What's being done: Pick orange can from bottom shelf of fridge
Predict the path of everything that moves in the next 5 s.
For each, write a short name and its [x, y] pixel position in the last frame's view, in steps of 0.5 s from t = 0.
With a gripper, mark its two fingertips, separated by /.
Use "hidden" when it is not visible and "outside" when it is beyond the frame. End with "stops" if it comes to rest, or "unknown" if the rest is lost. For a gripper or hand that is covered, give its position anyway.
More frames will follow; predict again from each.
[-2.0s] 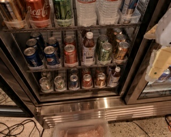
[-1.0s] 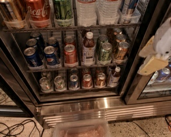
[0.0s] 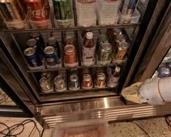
robot gripper: [122, 94]/[122, 92] [121, 93]/[121, 91] [121, 95]/[121, 93] [118, 100]/[119, 98] [119, 97]/[121, 95] [117, 95]/[120, 94] [116, 96]/[118, 94] [109, 96]/[111, 94] [104, 96]/[106, 95] [101, 96]/[104, 95] [100, 97]/[102, 95]

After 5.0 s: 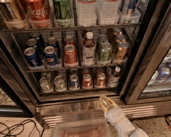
robot gripper: [100, 97]/[102, 95] [100, 96]/[102, 94] [100, 94]/[102, 93] [100, 92]/[102, 91] [99, 90]/[101, 89] [97, 90]/[103, 88] [91, 92]/[110, 85] [91, 90]/[108, 83] [92, 88]/[105, 81] [92, 85]/[107, 79] [93, 82]/[107, 76]

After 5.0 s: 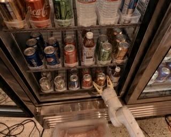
orange can: [100, 80] [100, 80] [100, 79] [101, 79] [101, 79] [100, 79] [100, 81] [98, 86] [96, 89] [95, 90] [93, 94]
orange can: [100, 73] [100, 73] [100, 73] [100, 73] [100, 73] [100, 75] [100, 78] [100, 79] stops
robot gripper: [93, 82]/[107, 76] [94, 80]/[107, 75] [94, 79]/[106, 75] [94, 79]/[106, 75] [94, 79]/[106, 74] [93, 80]/[105, 74] [93, 82]/[104, 75] [92, 89]/[103, 80] [89, 93]/[101, 84] [88, 95]/[99, 85] [86, 100]/[96, 87]

